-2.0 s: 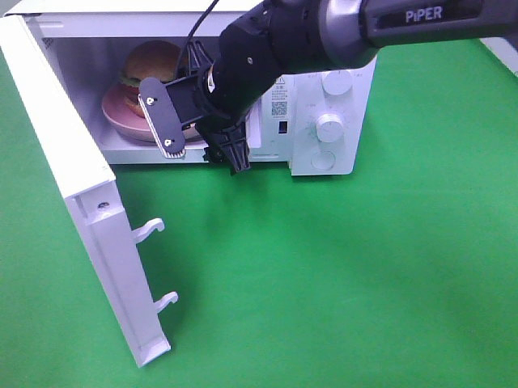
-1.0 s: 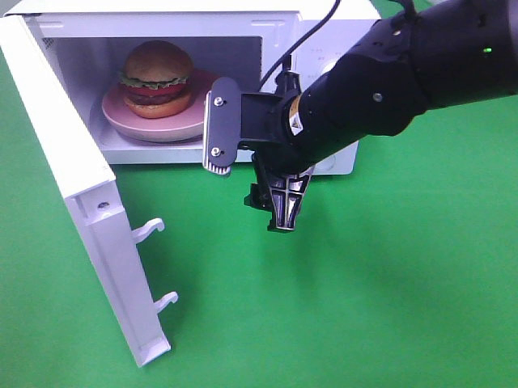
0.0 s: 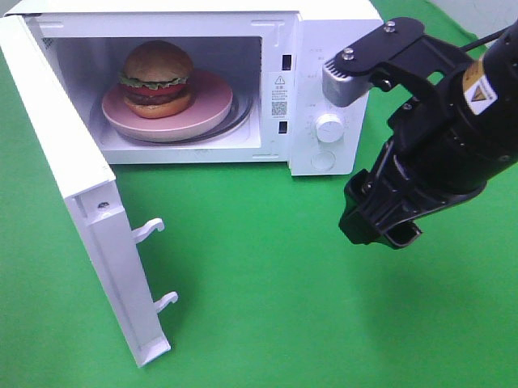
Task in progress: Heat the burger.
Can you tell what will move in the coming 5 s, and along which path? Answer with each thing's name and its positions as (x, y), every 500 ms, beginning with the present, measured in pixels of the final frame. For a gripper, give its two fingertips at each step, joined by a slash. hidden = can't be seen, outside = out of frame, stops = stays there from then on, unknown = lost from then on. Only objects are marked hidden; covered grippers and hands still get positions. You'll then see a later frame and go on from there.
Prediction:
right gripper: (345, 228)/(382, 168) (410, 252)/(461, 192) (506, 291)/(516, 234) outside outside outside outside outside outside outside outside

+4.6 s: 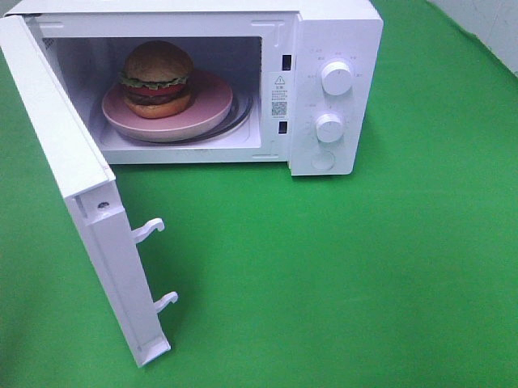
white microwave door: (74, 176) (74, 176) (74, 176) (74, 176) (74, 176) (74, 176) (127, 152) (157, 121) (163, 109) (164, 104) (164, 101)
left gripper: outside outside outside outside outside (26, 141)/(0, 136) (87, 116)/(50, 113) (149, 97)/(116, 95) (205, 82)/(173, 81) (238, 80)/(207, 77) (252, 95)/(219, 92)

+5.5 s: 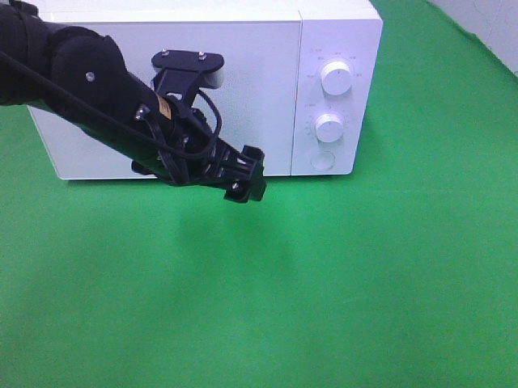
left gripper: (261, 155)/(223, 152) (189, 276)/(105, 247) (30, 183)/(0, 166) outside outside outside outside outside outside outside outside

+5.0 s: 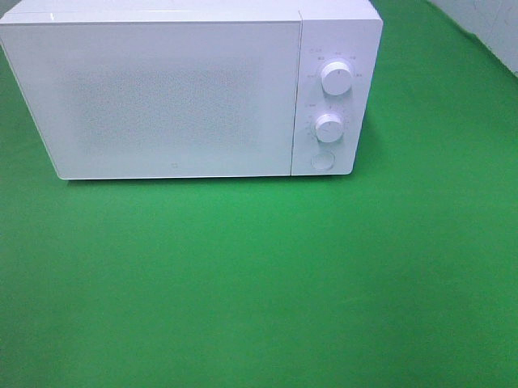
right gripper: outside outside outside outside (499, 93)/(516, 94) (440, 122)/(492, 122) (372, 153)/(443, 152) (329, 134)/(396, 131) (309, 120)/(371, 118) (298, 117)/(357, 115) (304, 119)/(361, 117)

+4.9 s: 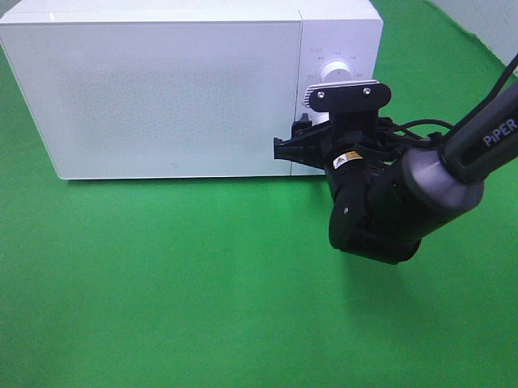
right gripper: (304, 118)/(362, 116) (299, 128)/(356, 125) (313, 128)/(344, 126) (314, 125)/(343, 130) (318, 120)/(340, 135) (325, 115)/(332, 141) (329, 114)/(328, 141) (328, 115)/(329, 147) (326, 117)/(332, 160) (313, 129)/(335, 172) (291, 161)/(341, 185)

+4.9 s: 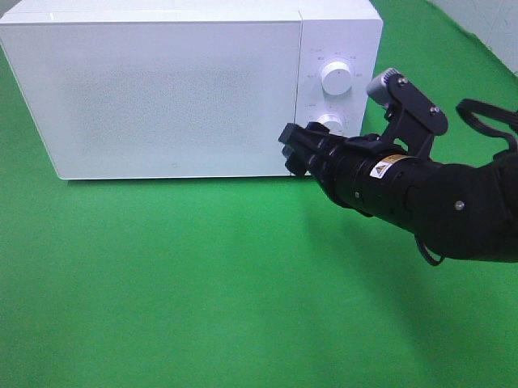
right gripper: (287, 150)/(337, 179) (306, 203)/(356, 205) (332, 235)/(382, 220) (378, 220)/(429, 210) (460, 249)/(516, 242) outside outside outside outside outside outside

